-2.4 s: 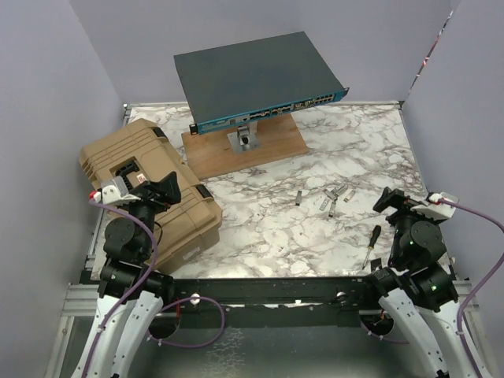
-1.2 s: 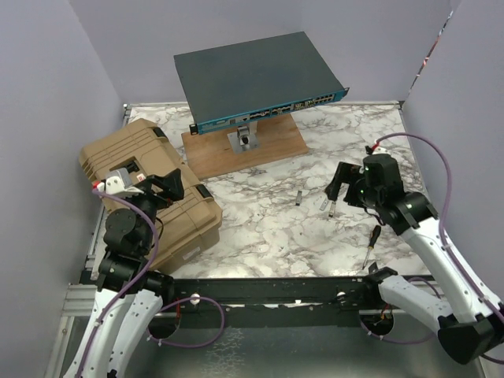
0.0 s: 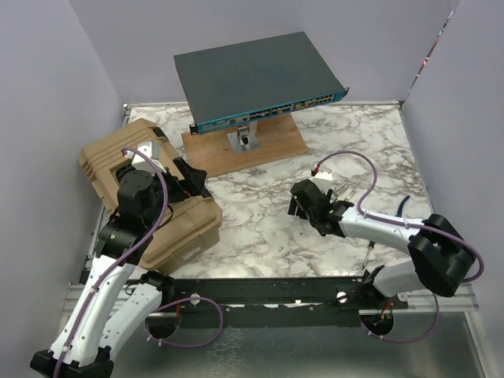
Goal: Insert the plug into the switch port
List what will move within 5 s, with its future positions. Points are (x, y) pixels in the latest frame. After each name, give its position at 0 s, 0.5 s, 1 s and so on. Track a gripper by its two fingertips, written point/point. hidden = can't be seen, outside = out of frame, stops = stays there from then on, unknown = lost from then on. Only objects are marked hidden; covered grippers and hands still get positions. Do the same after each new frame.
small metal plug module: hidden hidden hidden hidden hidden (288, 188) (285, 170) (284, 153) (285, 139) (286, 126) (288, 113)
robot's left gripper: (179, 177)/(205, 171) (182, 180)/(208, 176) (185, 181)/(211, 178) (188, 183)/(214, 181) (192, 180)/(219, 178) (181, 176)/(209, 167) (177, 156)/(206, 147) (174, 141)/(205, 134) stops
robot's right gripper: (293, 204)/(311, 207) (295, 204)/(305, 206) (299, 201)/(303, 202) (302, 204)/(303, 204) (297, 199)/(298, 199) (293, 192)/(294, 191) (292, 176)/(293, 175) (291, 157)/(293, 157) (300, 127)/(302, 126) (295, 131)/(296, 130) (293, 121)/(295, 121)

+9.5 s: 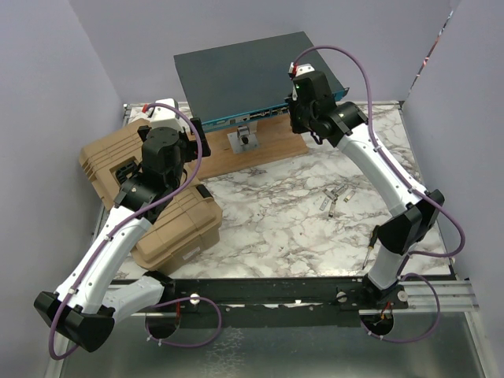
robot's left gripper: (170, 137)/(202, 133) (170, 137)/(202, 133) (170, 137)/(202, 133) (169, 137)/(202, 133) (169, 137)/(201, 133) (168, 137)/(201, 132) (168, 138)/(200, 133) (166, 138)/(199, 133) (165, 138)/(198, 133) (180, 135)/(213, 139) (216, 133)/(239, 158)
robot's right gripper: (294, 122)/(296, 122) (294, 123)/(295, 122) (294, 121)/(296, 120) (294, 120)/(296, 120) (293, 121)/(294, 121) (293, 119)/(295, 118) (294, 122)/(296, 122) (294, 111)/(296, 111) (294, 104)/(295, 104) (299, 111)/(300, 111) (277, 126)/(277, 126)

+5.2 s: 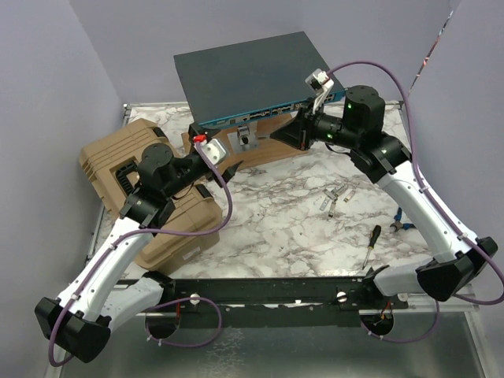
small metal plug module: (265, 137) (259, 144) (255, 150) (252, 152) (248, 156) (248, 158) (250, 159) (250, 160) (260, 154) (278, 142) (293, 132)
robot's left gripper: (223, 131)/(243, 159) (240, 136)/(249, 155) (251, 149)/(253, 153) (247, 150)/(247, 150) (243, 156)/(243, 156) (244, 156)/(244, 156) (245, 157)/(245, 157) (246, 158)/(246, 158) (230, 137)/(243, 164) (215, 107)/(244, 129) (175, 98)/(205, 95)
robot's right gripper: (272, 133)/(273, 132) (266, 143)/(266, 142) (263, 146)/(264, 145) (262, 150)/(267, 140) (259, 149)/(267, 139) (255, 156)/(261, 149) (255, 159)/(258, 155) (256, 159)/(256, 159) (267, 154)/(267, 154) (288, 142)/(288, 142) (301, 133)/(301, 133)

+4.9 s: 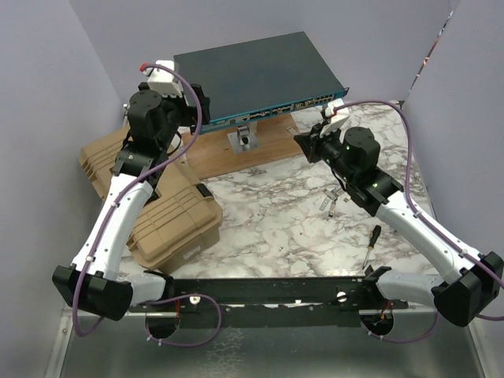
small metal plug module: (292, 132) (298, 131) (301, 129) (300, 126) (296, 124) (292, 113) stops
robot's left gripper: (177, 96)/(208, 98) (170, 108)/(186, 93) (188, 110)/(192, 93) (194, 109)/(194, 94) (197, 111)/(196, 100) stops
robot's right gripper: (299, 134)/(299, 134) (306, 135)/(306, 135) (309, 131)/(309, 131) (305, 128)/(306, 128) (301, 128)/(301, 128) (297, 115)/(297, 115) stops

